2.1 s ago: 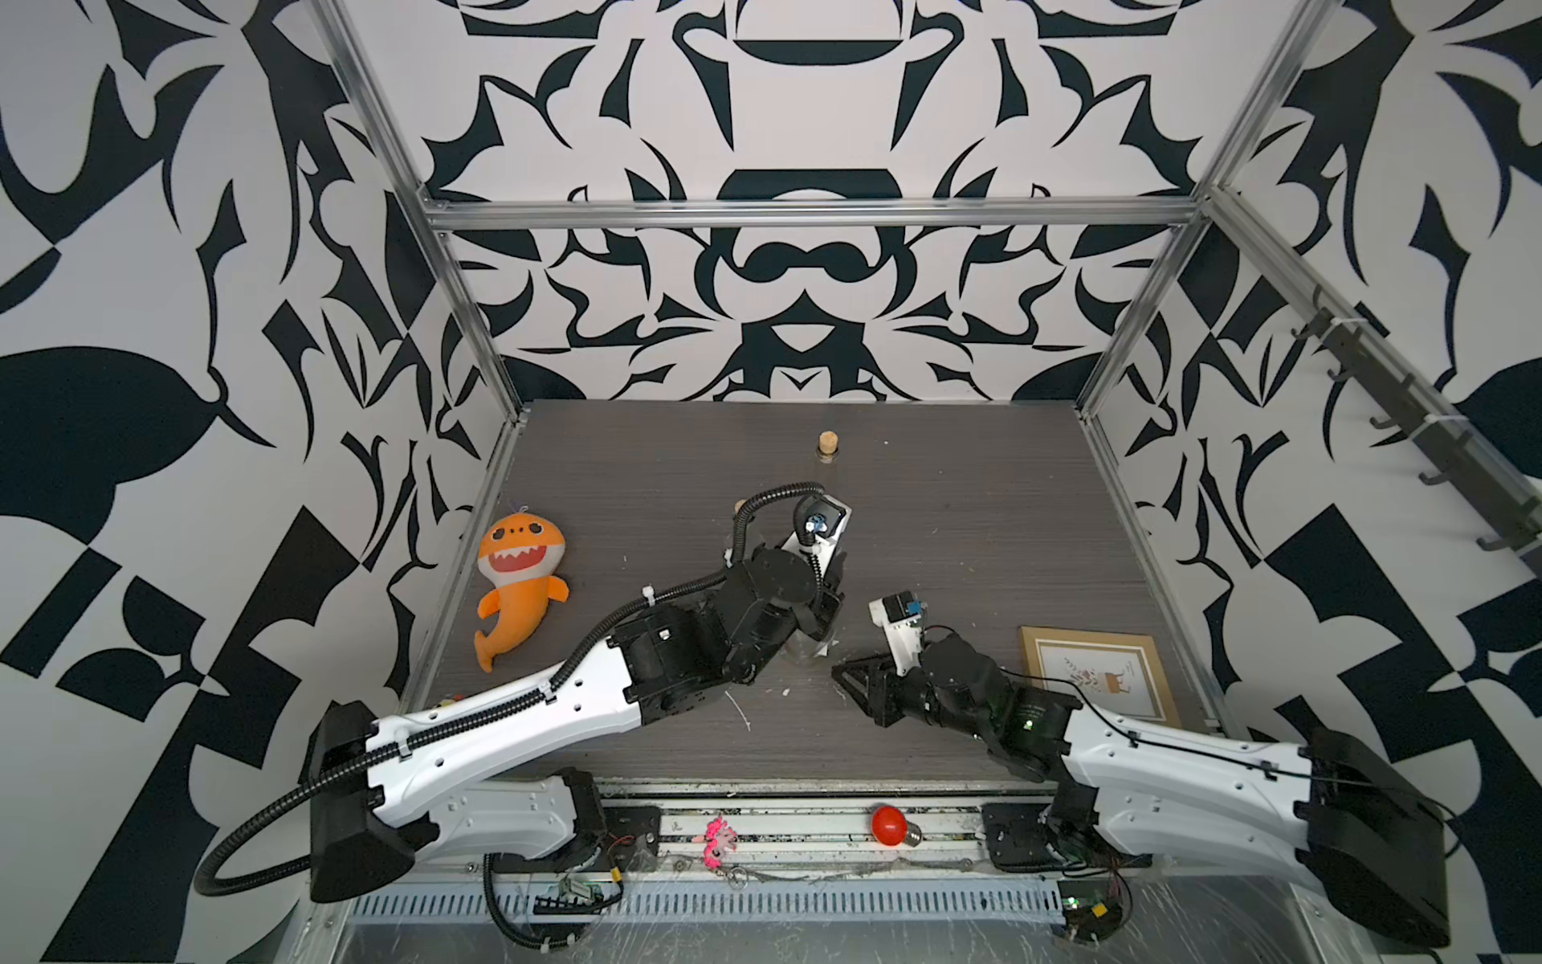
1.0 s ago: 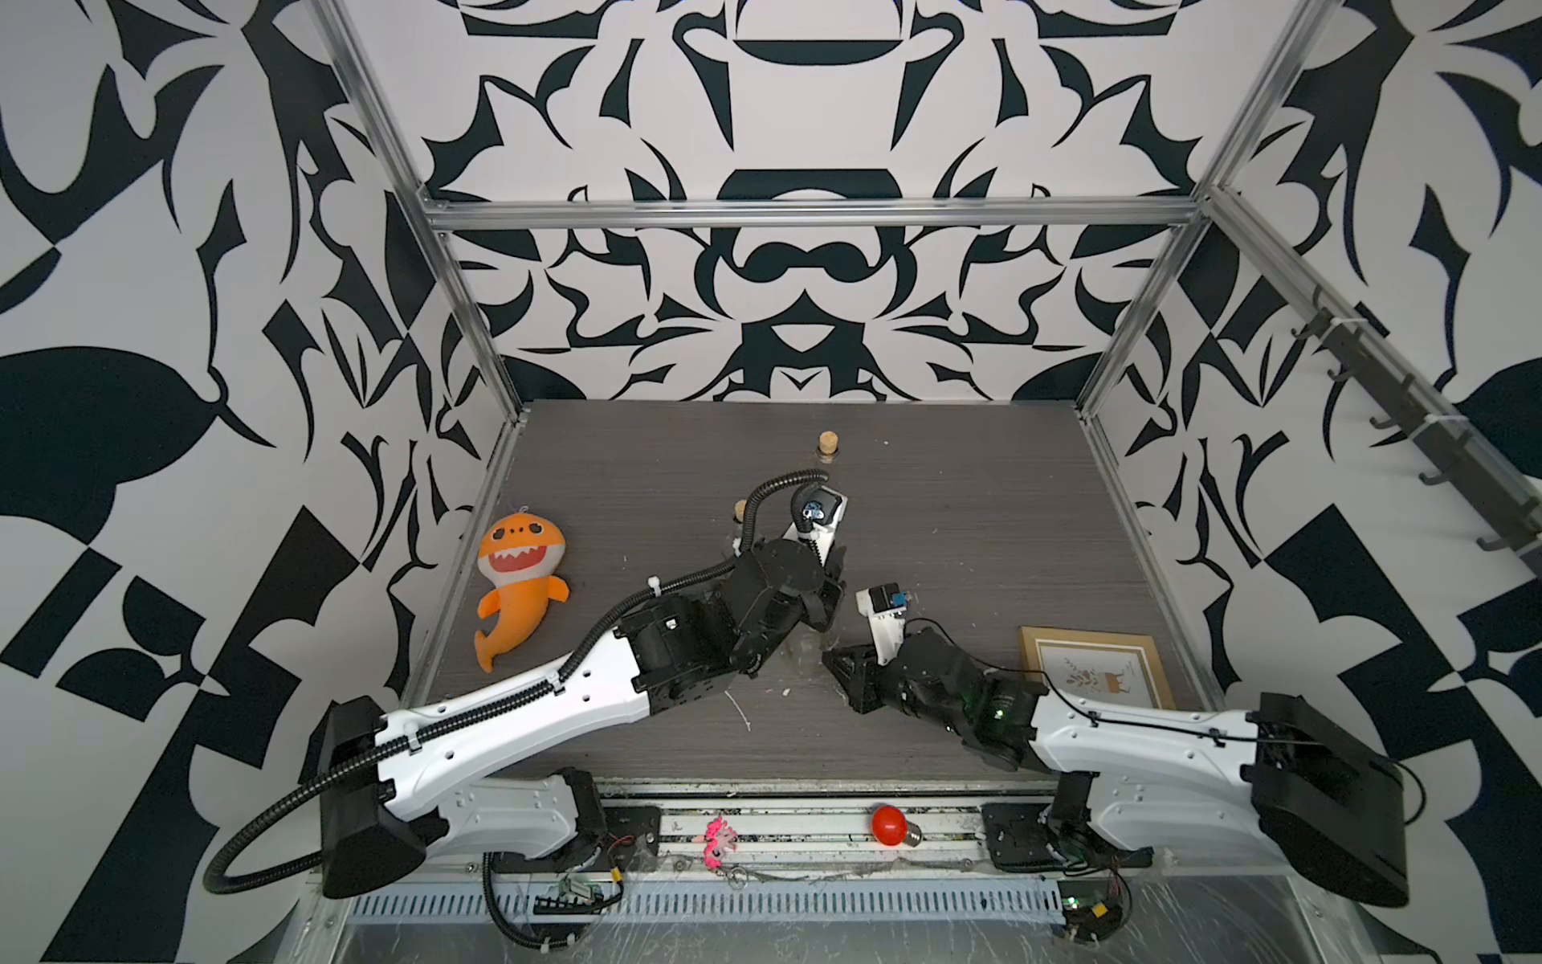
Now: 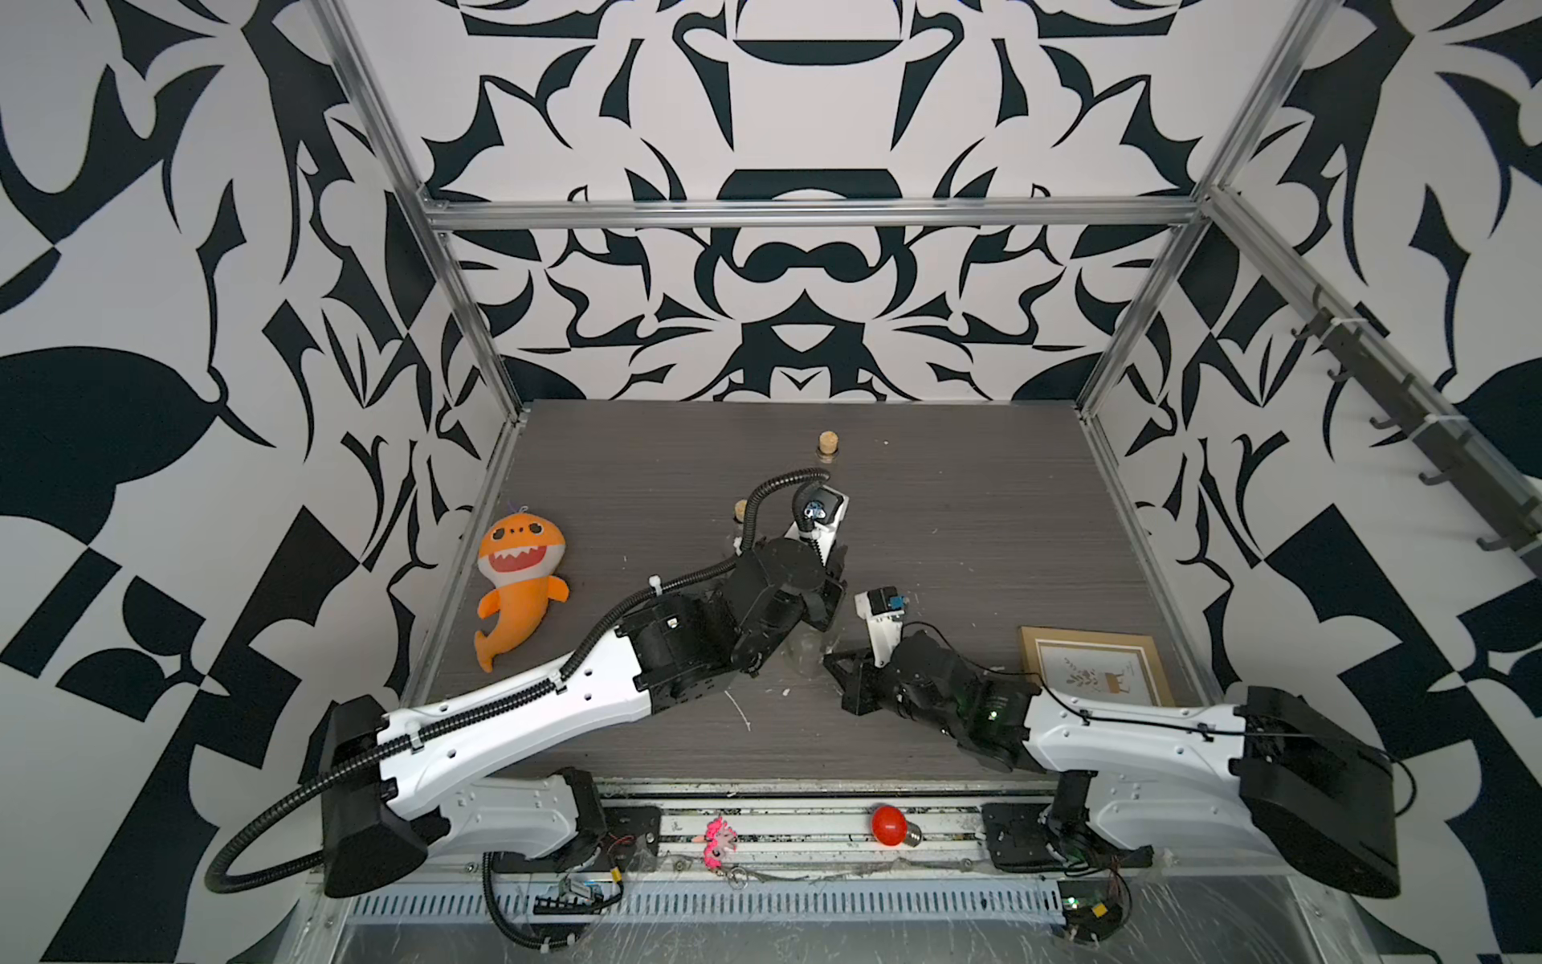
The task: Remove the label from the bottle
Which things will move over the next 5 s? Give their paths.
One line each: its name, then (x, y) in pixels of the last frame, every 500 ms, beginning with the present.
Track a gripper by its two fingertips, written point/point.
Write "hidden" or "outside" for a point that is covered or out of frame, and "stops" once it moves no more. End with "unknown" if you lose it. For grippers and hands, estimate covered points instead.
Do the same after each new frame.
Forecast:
robot's right gripper: (822, 656)/(822, 656) (825, 658)/(825, 658) (828, 659)/(828, 659) (833, 658)/(833, 658) (838, 661)/(838, 661) (838, 670)/(838, 670) (840, 675)/(840, 675) (851, 692)/(851, 692) (842, 685)/(856, 679) (832, 680)/(850, 673) (829, 673)/(840, 671)

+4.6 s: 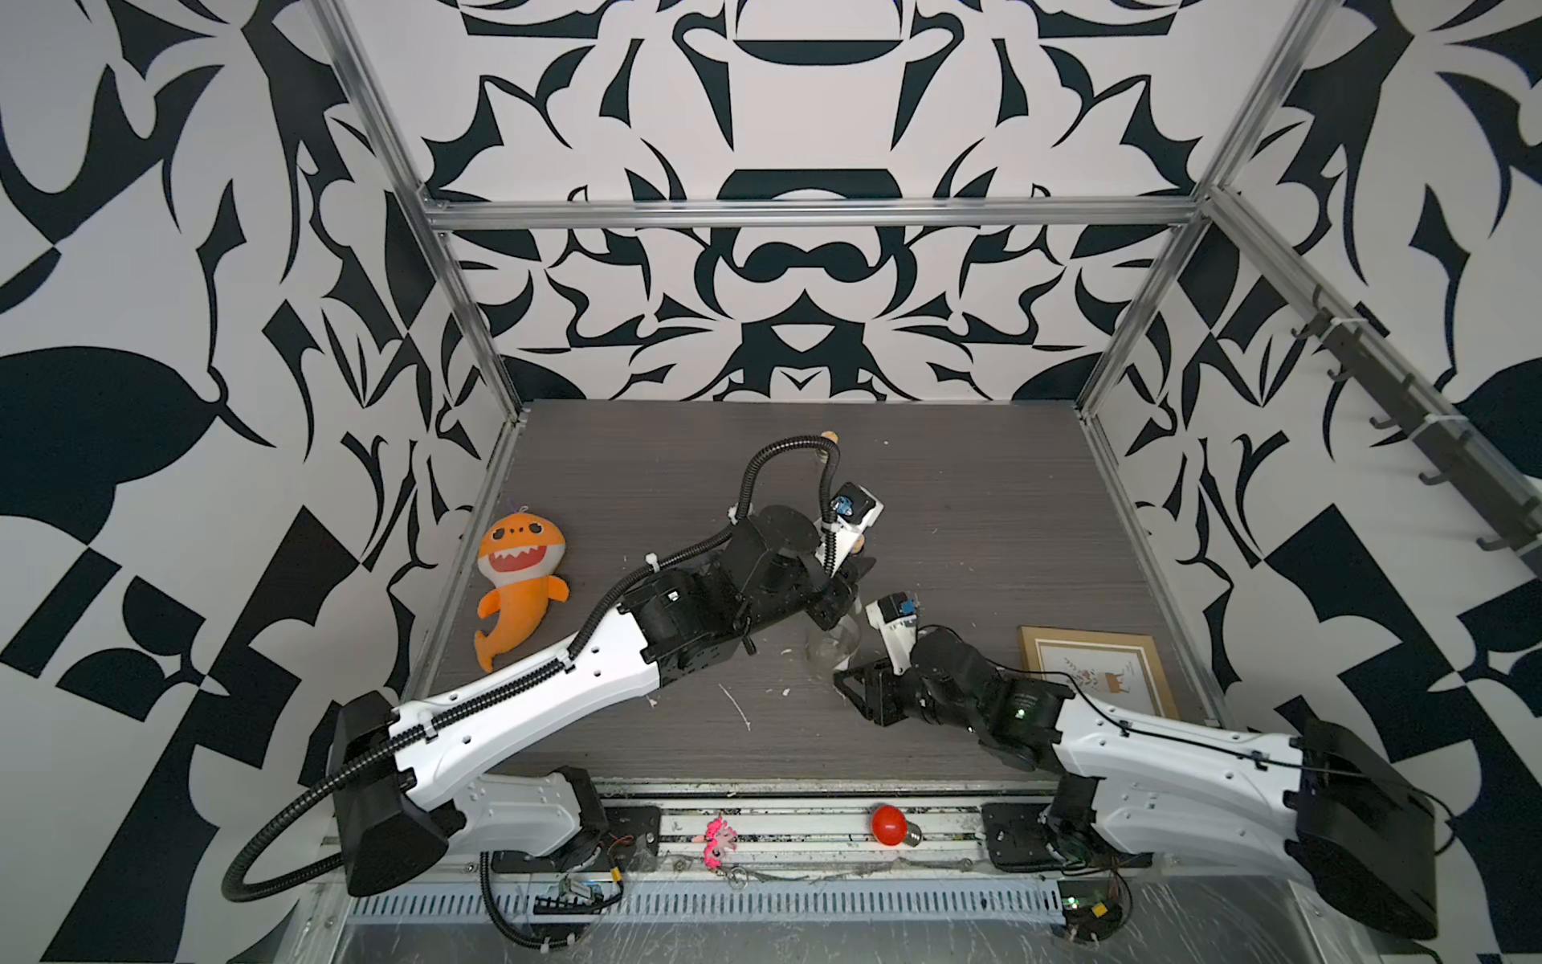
robot's left gripper: (853, 547)/(871, 563) (853, 547)/(871, 563) (855, 547)/(872, 563) (856, 547)/(873, 563) (860, 558)/(875, 577) (863, 565)/(877, 585) (866, 568)/(880, 589) (864, 570)/(878, 590) (860, 562)/(874, 583) (855, 552)/(870, 571) (825, 558)/(872, 614)
robot's right gripper: (830, 678)/(847, 673) (830, 672)/(840, 671) (835, 668)/(837, 668) (838, 669)/(838, 669) (843, 675)/(843, 675) (842, 681)/(842, 681) (849, 687)/(849, 687) (847, 690)/(847, 690) (845, 711)/(845, 711) (864, 692)/(864, 692) (875, 686)/(875, 686)

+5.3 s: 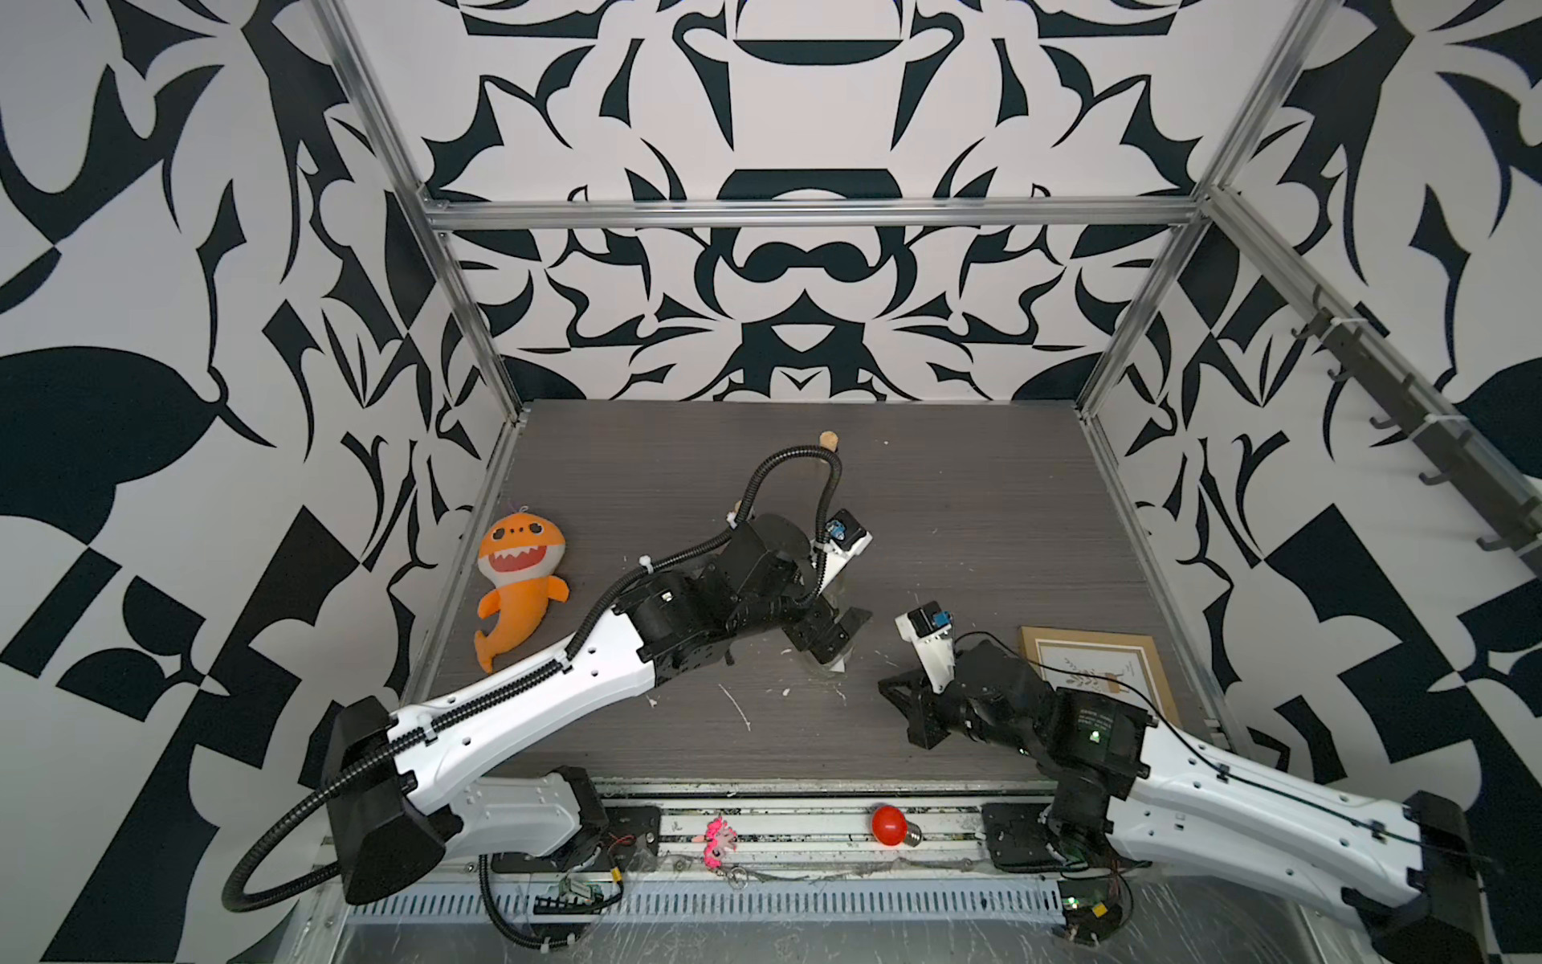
clear glass bottle with cork: (829, 627) (829, 627) (831, 625) (839, 618) (841, 617) (843, 615) (846, 612) stops
robot's right gripper: (874, 688)/(874, 688) (871, 684)/(871, 684) (865, 682)/(875, 675) (864, 687)/(885, 669) (869, 686)/(891, 667) (872, 693)/(902, 664) (880, 705)/(910, 680) stops

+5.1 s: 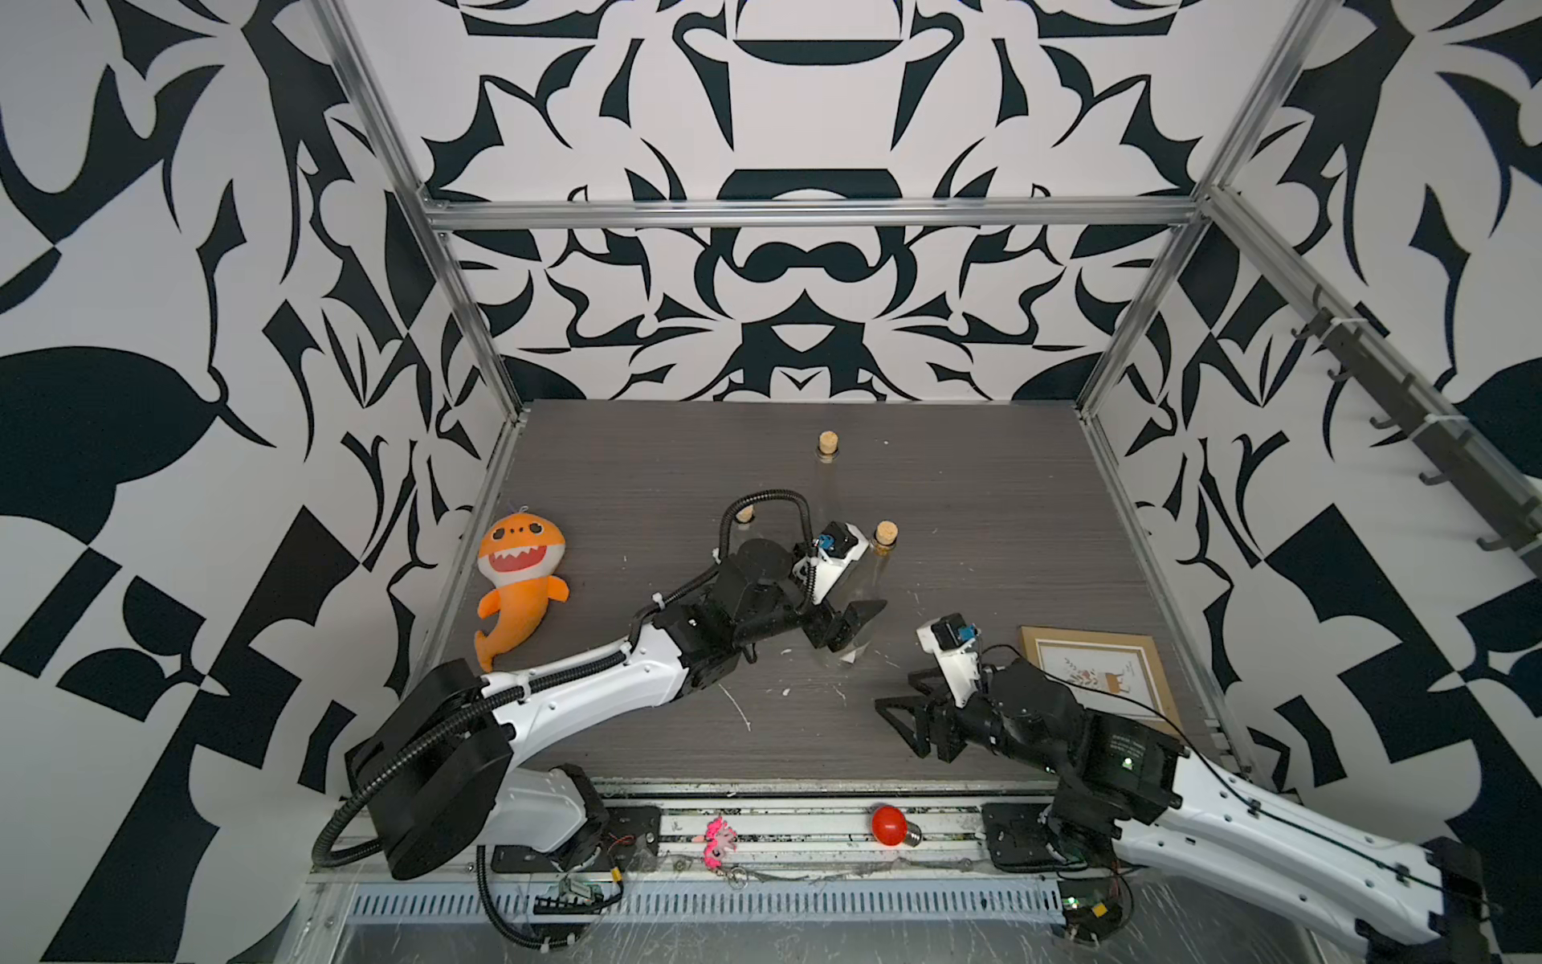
clear glass bottle with cork: (858, 610) (853, 600) (853, 602) (848, 610) (848, 610) (852, 608) (853, 611) (830, 624) (787, 627) stops
small white label: (848, 653) (848, 643) (848, 648) (846, 653) (848, 653) (854, 651) (861, 654) (839, 667) (809, 663) stops
robot's left gripper: (851, 558)/(884, 602) (850, 558)/(882, 599) (842, 544)/(886, 596) (841, 528)/(889, 579) (861, 533)/(902, 585) (874, 542)/(902, 578) (873, 549)/(890, 571) (846, 557)/(864, 578) (784, 549)/(808, 563) (768, 557)/(794, 567) (769, 558)/(794, 568)
robot's right gripper: (873, 707)/(901, 682) (875, 709)/(902, 684) (872, 711)/(900, 687) (872, 713)/(898, 689) (868, 713)/(894, 688) (869, 714)/(894, 689) (867, 716)/(893, 691) (870, 713)/(894, 687) (843, 703)/(867, 683) (815, 701)/(841, 682) (790, 688)/(810, 675)

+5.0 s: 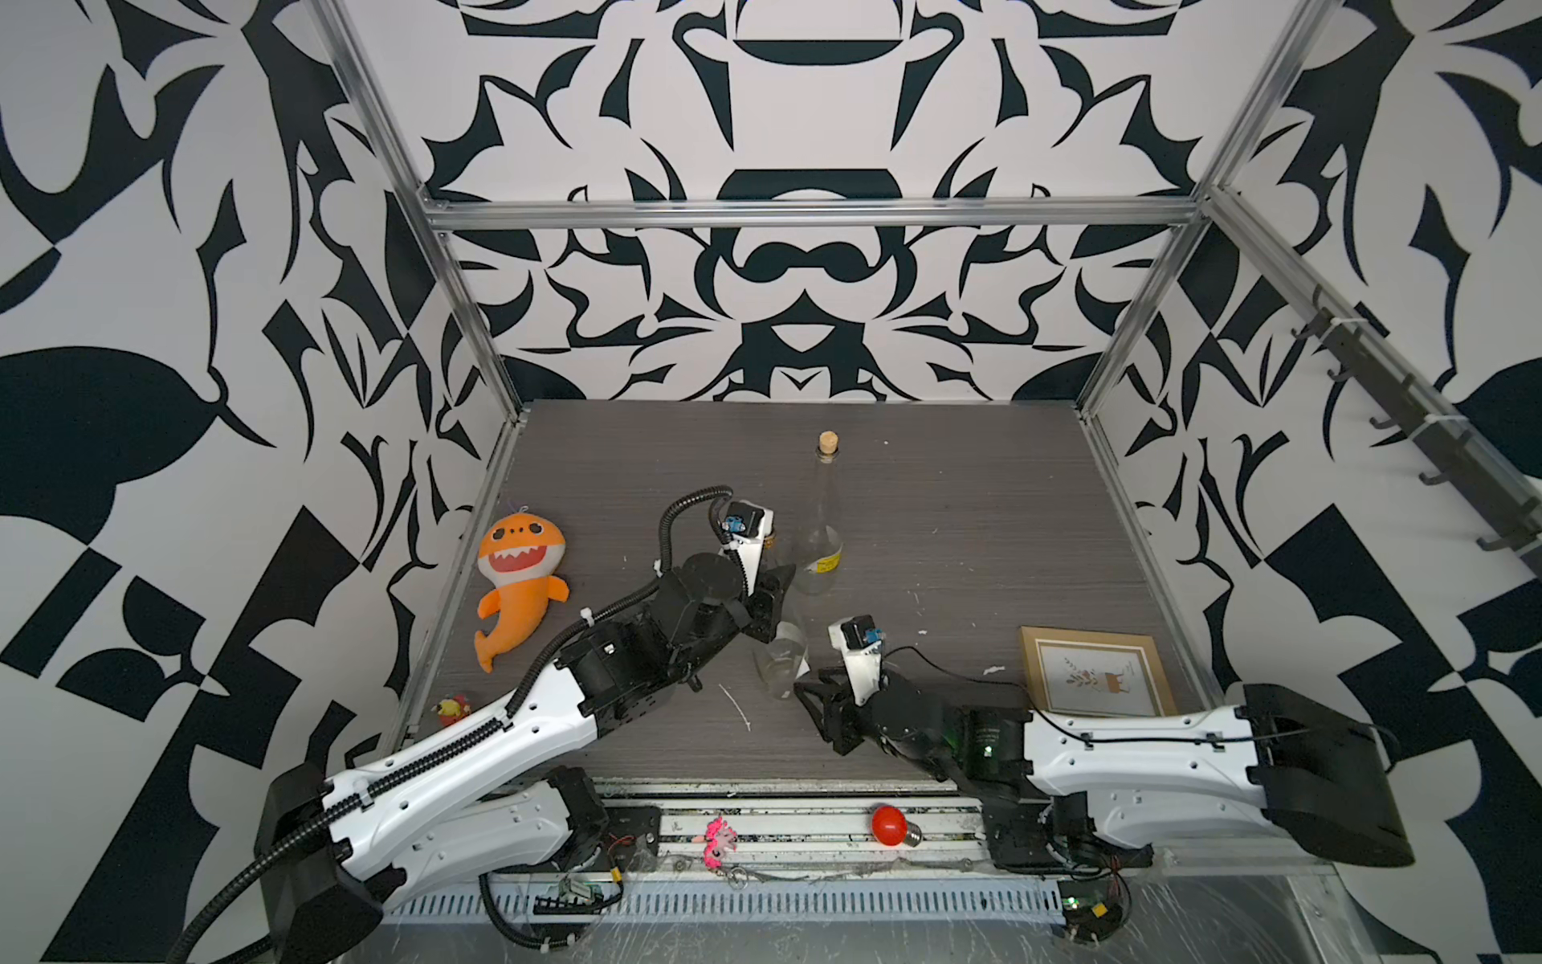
clear glass bottle with cork: (778, 634) (778, 636) (778, 639) (778, 639) (776, 641) (774, 641) (779, 642) (794, 643) (804, 645) stops
small white label: (802, 668) (800, 669) (800, 672) (800, 672) (800, 672) (800, 672) (802, 677) (812, 688) (824, 691) (831, 698) (831, 705)
robot's left gripper: (769, 558)/(794, 568) (771, 559)/(796, 569) (772, 561)/(797, 572) (774, 562)/(799, 574) (771, 564)/(795, 576) (769, 565)/(793, 576) (773, 567)/(796, 579) (803, 592)/(821, 612) (809, 598)/(825, 620) stops
robot's right gripper: (790, 688)/(811, 675) (787, 682)/(799, 675) (791, 677)/(803, 671) (790, 675)/(801, 668) (792, 674)/(802, 668) (791, 678)/(796, 675) (792, 678)/(792, 678) (810, 692)/(810, 692) (818, 698)/(818, 698) (822, 705)/(822, 705) (824, 710)/(824, 710)

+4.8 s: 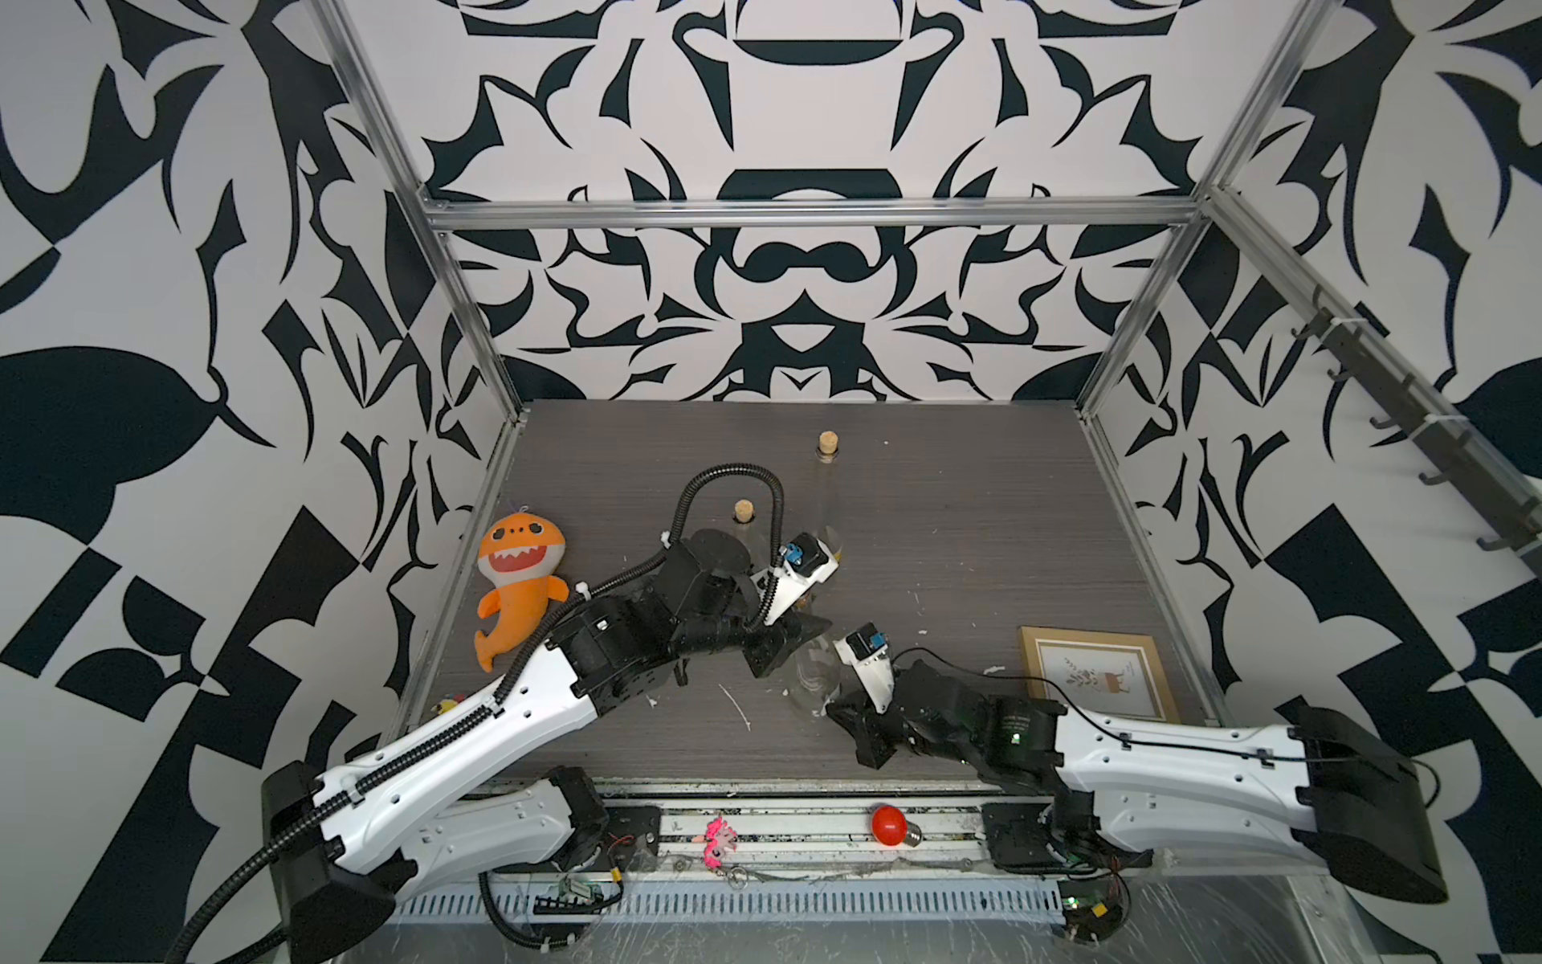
small white label: (831, 701) (831, 711) (831, 716) (838, 718) (846, 718) (858, 713) (861, 713) (865, 713) (850, 709) (834, 704) (819, 699)
robot's left gripper: (813, 600)/(827, 623) (818, 601)/(831, 625) (821, 602)/(833, 626) (827, 606)/(839, 629) (835, 608)/(846, 633) (841, 608)/(851, 632) (842, 609)/(852, 634) (843, 613)/(851, 638) (818, 609)/(827, 635) stops
robot's right gripper: (822, 709)/(822, 709) (825, 714)/(825, 714) (827, 718)/(827, 718) (834, 722)/(834, 722) (842, 724)/(842, 724) (854, 721)/(854, 721) (862, 722)/(862, 722) (866, 724)/(866, 724) (881, 730)/(881, 730) (842, 736)/(858, 709) (809, 727)/(829, 697)

